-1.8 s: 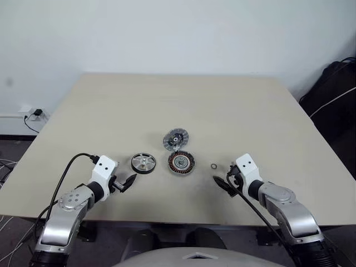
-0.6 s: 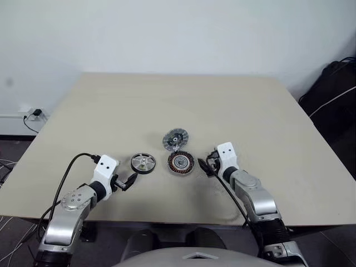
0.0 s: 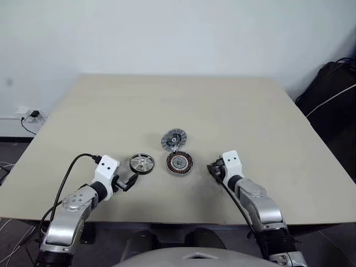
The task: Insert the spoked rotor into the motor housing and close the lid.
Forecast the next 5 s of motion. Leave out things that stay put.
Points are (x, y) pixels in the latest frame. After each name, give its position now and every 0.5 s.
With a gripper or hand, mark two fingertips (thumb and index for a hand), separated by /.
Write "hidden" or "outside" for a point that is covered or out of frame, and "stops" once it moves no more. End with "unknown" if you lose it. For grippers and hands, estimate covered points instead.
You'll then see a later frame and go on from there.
left gripper: (120, 162)/(139, 173) (123, 162)/(141, 173) (125, 161)/(143, 172) (126, 161)/(144, 172) (126, 161)/(144, 172) (126, 161)/(144, 172) (126, 161)/(145, 172) (126, 162)/(145, 173) (126, 164)/(145, 174) (126, 164)/(145, 174) (122, 160)/(141, 163)
right gripper: (210, 167)/(214, 165) (191, 163)/(195, 161) (179, 161)/(182, 159) (176, 161)/(180, 160) (176, 162)/(180, 160) (175, 161)/(179, 159) (175, 160)/(179, 158) (178, 161)/(181, 159) (177, 162)/(181, 160) (177, 161)/(181, 159) (181, 157)/(185, 155)

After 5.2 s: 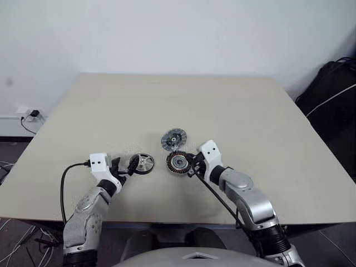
spoked rotor: (143, 164) (143, 164) (144, 164) (140, 158) (159, 158) (177, 159) (184, 160) (182, 161) stops
left gripper: (120, 157)/(138, 156) (141, 164)/(145, 159) (141, 170)/(143, 167) (137, 165)/(139, 162) (156, 165)/(158, 162) (174, 165)/(176, 162) (181, 164)/(183, 161) (178, 163)/(180, 159) (171, 162)/(173, 158) (164, 161)/(165, 158) (146, 156)/(152, 155)
right gripper: (184, 155)/(188, 154) (187, 154)/(190, 152) (187, 154)/(191, 152) (189, 155)/(192, 153) (195, 158)/(199, 156) (202, 161)/(205, 159) (204, 161)/(207, 160) (202, 160)/(205, 158) (199, 159)/(203, 158) (196, 158)/(200, 157) (182, 157)/(187, 155)

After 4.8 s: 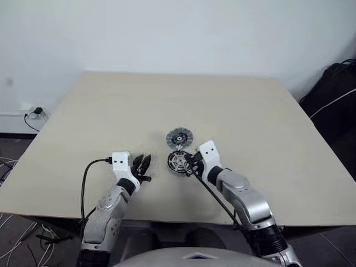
spoked rotor: (180, 162) (179, 162) (180, 162) (181, 162) (185, 164) (191, 167) (199, 175) (194, 173) (191, 172) stops
motor housing with copper coils: (180, 164) (180, 164) (180, 164) (180, 164) (184, 166) (190, 169) (198, 176) (194, 175) stops
round gray motor lid: (179, 139) (179, 139) (179, 139) (179, 139) (186, 141) (198, 146) (214, 156) hidden (206, 155) stops
left gripper: (143, 155)/(151, 155) (150, 157)/(154, 156) (154, 159)/(157, 158) (155, 160)/(159, 159) (156, 160)/(159, 160) (156, 161)/(160, 160) stops
right gripper: (184, 156)/(188, 154) (179, 160)/(185, 156) (177, 171)/(182, 157) (180, 179)/(183, 157) (184, 180)/(188, 158) (187, 181)/(193, 161) (192, 183)/(201, 166) (182, 179)/(189, 163) (186, 182)/(190, 163) (192, 186)/(194, 165) (194, 187)/(195, 166)

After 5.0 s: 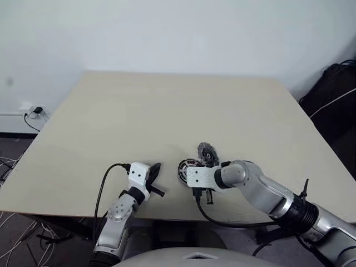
spoked rotor: (191, 172) (196, 173) (195, 177) (194, 179) (194, 179) (193, 178) (193, 175) stops
motor housing with copper coils: (191, 174) (196, 175) (195, 179) (194, 180) (194, 180) (193, 180) (193, 177) stops
round gray motor lid: (209, 155) (219, 161) (221, 169) (219, 171) (216, 175) (213, 173) hidden hidden (199, 151) stops
right gripper: (194, 187)/(195, 166) (194, 186)/(198, 166) (187, 189)/(192, 170) (170, 181)/(177, 170) (161, 97)/(176, 87) (164, 96)/(179, 86) (161, 120)/(173, 109) (158, 145)/(166, 132) (183, 180)/(184, 160) (197, 189)/(194, 167) (196, 189)/(193, 168)
human hand: outside outside outside outside (311, 236)/(308, 225) (206, 188)/(213, 176) (269, 222)/(274, 215) (332, 256)/(334, 254) outside outside outside

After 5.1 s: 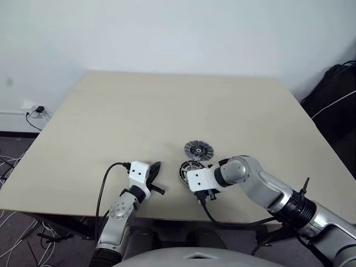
spoked rotor: (192, 173) (191, 172) (200, 175) (196, 171) (192, 171) (190, 172) (192, 172) stops
round gray motor lid: (199, 151) (196, 151) (218, 160) (219, 162) (210, 159) (208, 159) (211, 162) (214, 164) (209, 166) (200, 168) (195, 170)
right gripper: (195, 189)/(193, 167) (194, 187)/(192, 166) (191, 185)/(199, 167) (183, 176)/(191, 162) (172, 171)/(176, 163) (161, 163)/(164, 160) (185, 166)/(188, 160) (209, 168)/(213, 160) (210, 168)/(214, 160) (204, 167)/(208, 162) (197, 170)/(205, 162)

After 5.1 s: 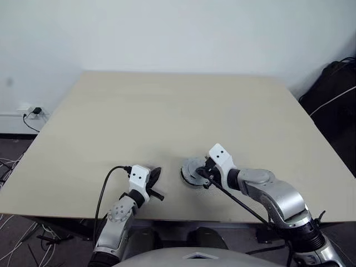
left gripper: (158, 167)/(161, 167) (157, 167)/(161, 167) (157, 167)/(161, 167) (156, 166)/(160, 166) (154, 166)/(157, 165) (155, 165)/(158, 165) (155, 165)/(158, 165) (156, 164)/(159, 164) (159, 154)/(162, 154) (167, 157)/(170, 157) (176, 159)/(179, 160)
right gripper: (196, 170)/(205, 162) (192, 170)/(202, 162) (189, 170)/(201, 154) (188, 176)/(199, 159) (189, 176)/(198, 161) stops

